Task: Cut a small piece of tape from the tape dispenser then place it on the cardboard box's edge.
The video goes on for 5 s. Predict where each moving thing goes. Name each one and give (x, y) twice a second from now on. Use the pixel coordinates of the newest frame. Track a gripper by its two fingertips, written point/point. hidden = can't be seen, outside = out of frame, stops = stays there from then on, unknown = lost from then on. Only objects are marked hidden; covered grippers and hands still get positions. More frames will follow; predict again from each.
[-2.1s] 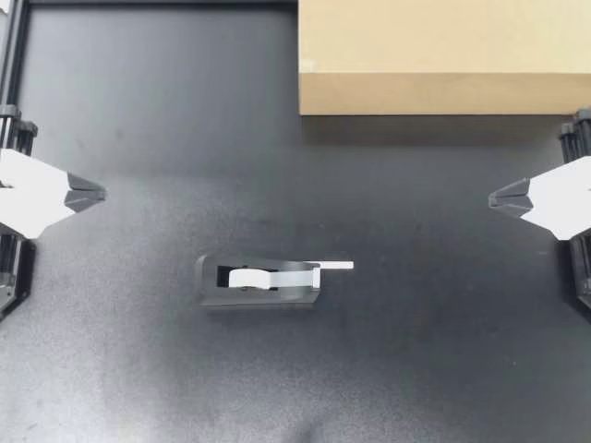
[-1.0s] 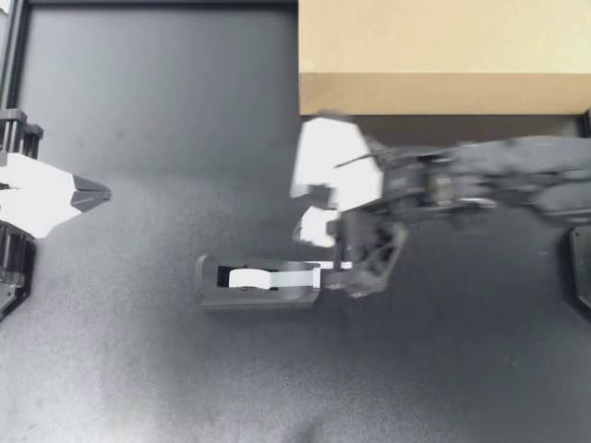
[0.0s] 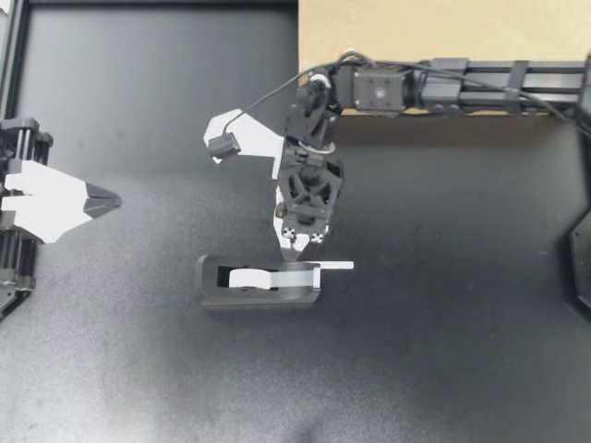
small piece of translucent tape: (295, 279) (295, 279) (295, 279) (295, 279) (293, 278) (311, 277) (333, 277) (338, 274) (338, 256) (337, 227) (310, 207)
robot's left gripper: (99, 200)/(99, 200) (103, 201)/(103, 202) (103, 202)/(103, 202) (103, 202)/(103, 202) (103, 202)/(103, 202) (103, 202)/(103, 202) (103, 202)/(103, 202) (107, 206)/(107, 206) (144, 195)/(142, 229) (221, 194)/(221, 233) (257, 194)/(258, 232)
robot's right gripper: (287, 260)/(289, 245) (291, 271)/(296, 250) (291, 278)/(297, 259) (295, 282)/(298, 270) (293, 274)/(293, 274) (307, 278)/(307, 278) (336, 272)/(336, 272) (336, 270)/(336, 269) (335, 248)/(335, 248) (345, 221)/(345, 220) (315, 199)/(315, 198)

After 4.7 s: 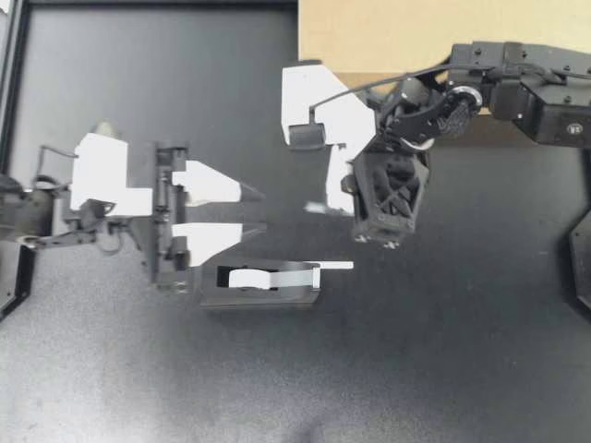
small piece of translucent tape: (326, 209) (300, 206) (287, 206) (282, 206) (283, 207) (285, 199) (289, 187) (291, 108) (294, 52) (299, 58) (303, 62)
robot's left gripper: (243, 196)/(244, 234) (258, 193)/(259, 232) (259, 194)/(261, 232) (260, 199)/(261, 215) (260, 205)/(260, 206) (260, 204)/(260, 205) (259, 203)/(259, 204) (268, 99)/(268, 100) (275, 58)/(276, 58) (282, 60)/(282, 60) (283, 65)/(283, 65)
robot's right gripper: (334, 208)/(334, 207) (303, 201)/(303, 201) (287, 201)/(287, 200) (286, 202)/(286, 202) (286, 203)/(286, 203) (285, 222)/(284, 185) (309, 181)/(312, 146) (349, 114)/(359, 79) (356, 58)/(361, 51) (334, 51)/(335, 49) (324, 50)/(325, 48)

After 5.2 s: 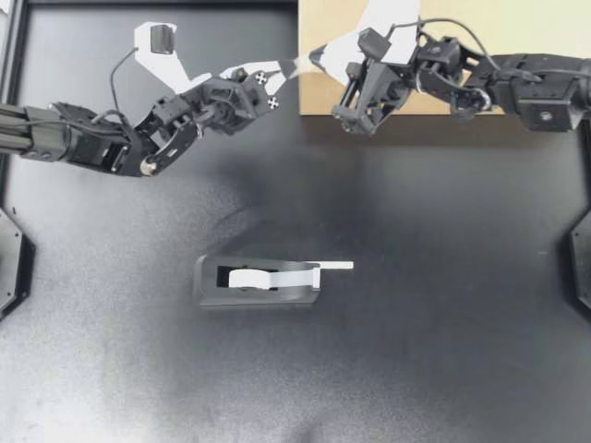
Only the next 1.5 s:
robot's right gripper: (324, 52)/(325, 50) (319, 58)/(320, 57) (310, 52)/(311, 50) (309, 50)/(310, 48)

